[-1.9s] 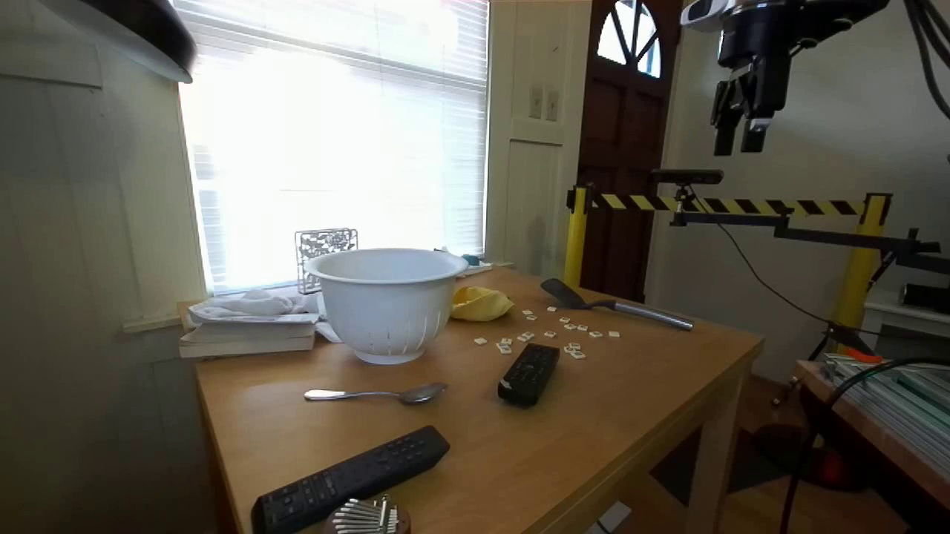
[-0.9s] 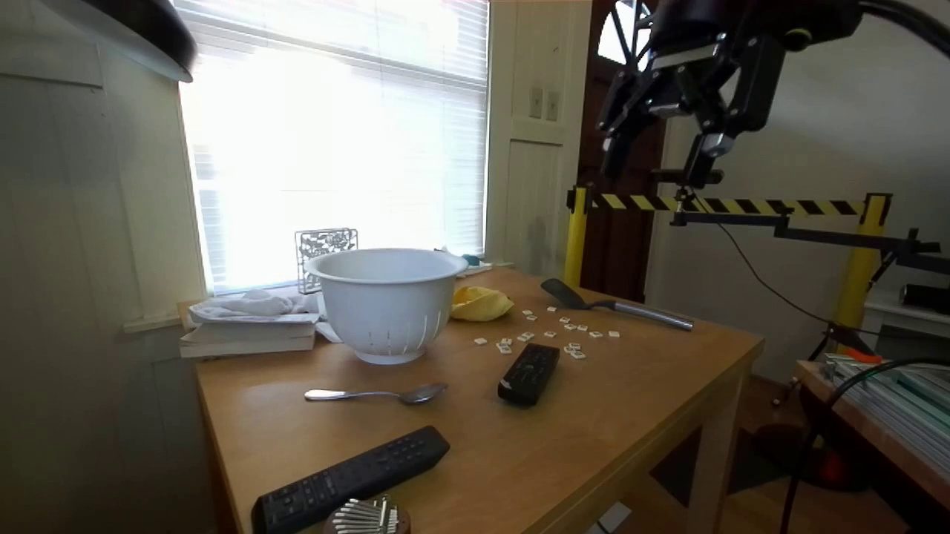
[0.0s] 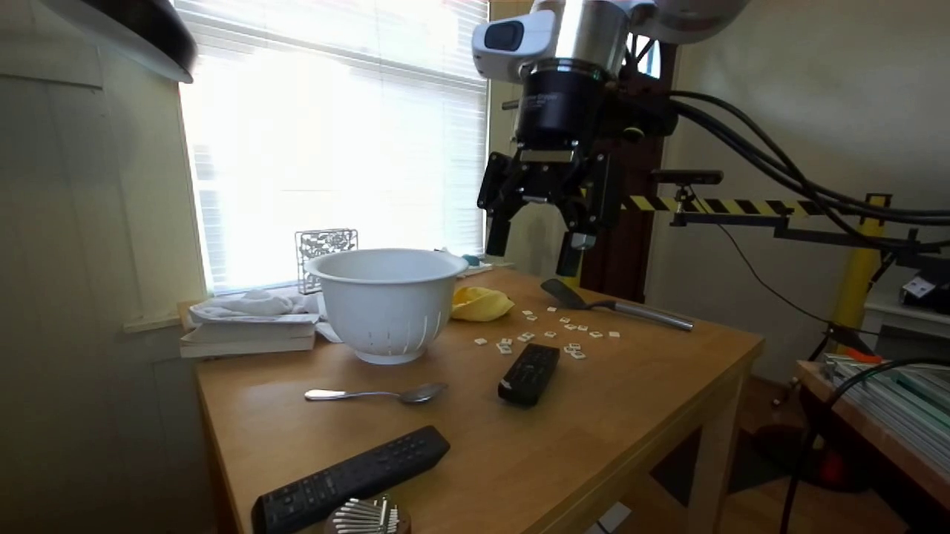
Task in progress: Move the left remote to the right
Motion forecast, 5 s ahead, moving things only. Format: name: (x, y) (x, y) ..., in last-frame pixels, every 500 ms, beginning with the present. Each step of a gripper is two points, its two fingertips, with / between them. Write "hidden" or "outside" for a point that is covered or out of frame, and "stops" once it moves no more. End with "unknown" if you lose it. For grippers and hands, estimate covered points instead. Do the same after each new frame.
long black remote: (353, 479) (353, 479) (353, 479) (353, 479) (353, 479) (353, 479) (349, 450) (341, 395) (333, 339) (363, 292) (419, 249)
gripper: (497, 255)/(561, 274) (474, 264)/(535, 291) (420, 346)/(481, 401) (397, 366)/(445, 424) (393, 394)/(436, 452) (384, 420)/(422, 474) (383, 438)/(413, 481) (381, 448)/(402, 480) (366, 365)/(373, 393) (392, 268)/(383, 285) (449, 246)/(429, 259)

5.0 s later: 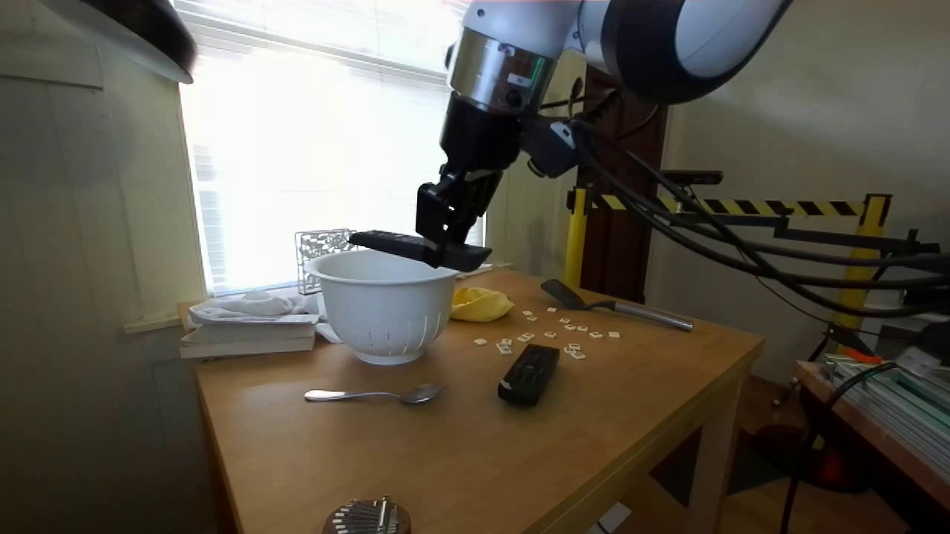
long black remote: (419, 249) (508, 253) (543, 269) (574, 285) (601, 303) (625, 338) (626, 365) (616, 373) (603, 373) (596, 371) (595, 371)
gripper: (449, 246)/(429, 259) (534, 249)/(504, 261) (596, 263)/(565, 273) (607, 273)/(576, 282) (624, 305)/(591, 311) (640, 335)/(608, 340) (637, 374)/(606, 372) (621, 380)/(591, 375) (608, 376)/(578, 370) (599, 363)/(547, 355) (639, 275)/(580, 290)

